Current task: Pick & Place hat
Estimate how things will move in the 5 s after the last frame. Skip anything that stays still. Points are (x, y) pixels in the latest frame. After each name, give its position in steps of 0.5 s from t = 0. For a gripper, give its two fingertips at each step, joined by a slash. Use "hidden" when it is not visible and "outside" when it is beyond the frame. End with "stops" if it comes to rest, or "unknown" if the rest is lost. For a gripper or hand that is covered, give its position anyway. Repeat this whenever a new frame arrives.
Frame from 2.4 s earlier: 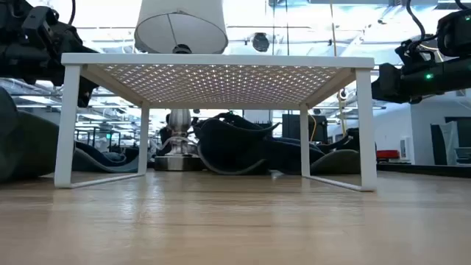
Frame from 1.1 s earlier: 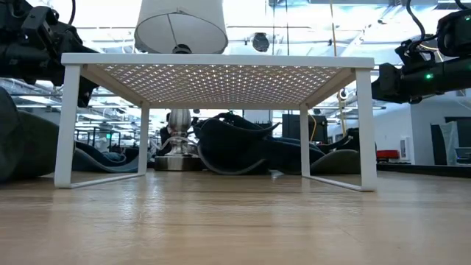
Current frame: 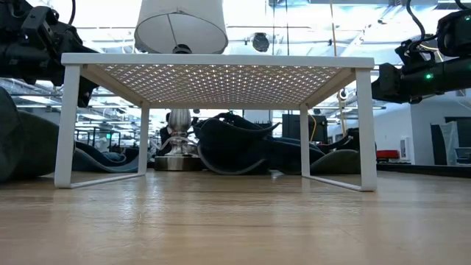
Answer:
left gripper: (103, 59)/(109, 69) (104, 53)/(110, 64) (106, 25)/(113, 40) (113, 6)/(118, 24) (123, 3)/(124, 18) (126, 0)/(128, 9) (125, 0)/(127, 5) outside outside outside outside
right gripper: (361, 88)/(359, 94) (361, 88)/(359, 94) (361, 88)/(359, 94) (361, 87)/(359, 94) (357, 69)/(357, 77) (350, 37)/(350, 48) (343, 17)/(344, 31) outside outside outside outside

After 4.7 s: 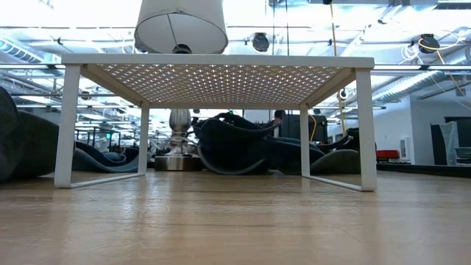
dark green baseball cap: (19, 140) (19, 140) (19, 140) (19, 140) (19, 140) (19, 140) (19, 141) (22, 132) (30, 87) (40, 46) (71, 21)
left gripper: outside outside (34, 29)/(70, 31) (10, 63)/(54, 67) (6, 101)/(51, 105) (4, 124)/(44, 127) (11, 125)/(36, 127) (21, 123)/(27, 124) outside outside outside

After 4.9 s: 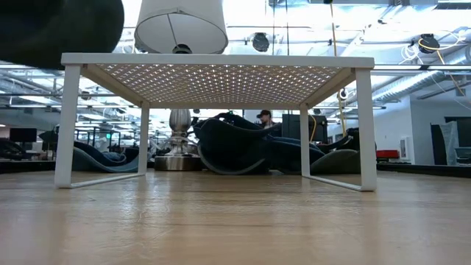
dark green baseball cap: (55, 26) (134, 3) hidden hidden hidden hidden hidden hidden hidden hidden hidden

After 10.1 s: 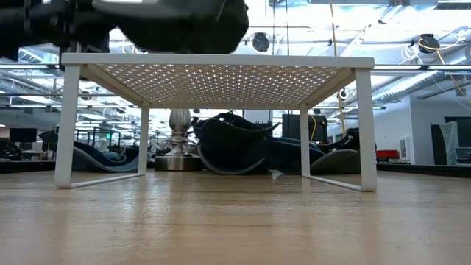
dark green baseball cap: (180, 22) (173, 28) (177, 38) (177, 38) (177, 38) (178, 38) (178, 37) stops
left gripper: (132, 18)/(132, 13) (119, 40)/(119, 35) (130, 44)/(130, 40) (128, 55)/(131, 35) (119, 66)/(130, 48) (112, 65)/(127, 47) (103, 62)/(120, 44) (84, 46)/(99, 29) (68, 36)/(85, 23) (54, 42)/(74, 36) (52, 54)/(73, 50)

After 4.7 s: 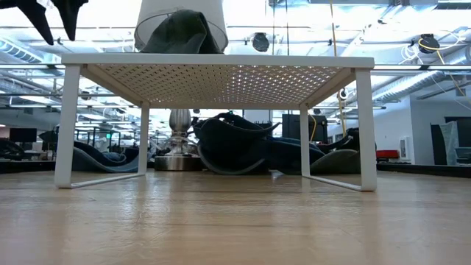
dark blue baseball cap: (105, 158) (105, 158) (105, 158) (105, 158) (105, 158) (108, 159) (107, 148) (105, 130) (119, 101) (146, 65) (175, 20)
left gripper: (52, 45)/(73, 41) (52, 60)/(74, 55) (55, 85)/(75, 80) (60, 118)/(79, 110) (68, 146)/(88, 143) (80, 156)/(92, 153) (87, 143)/(94, 140) (89, 114)/(94, 111) (92, 78)/(96, 75) (102, 46)/(106, 44) outside

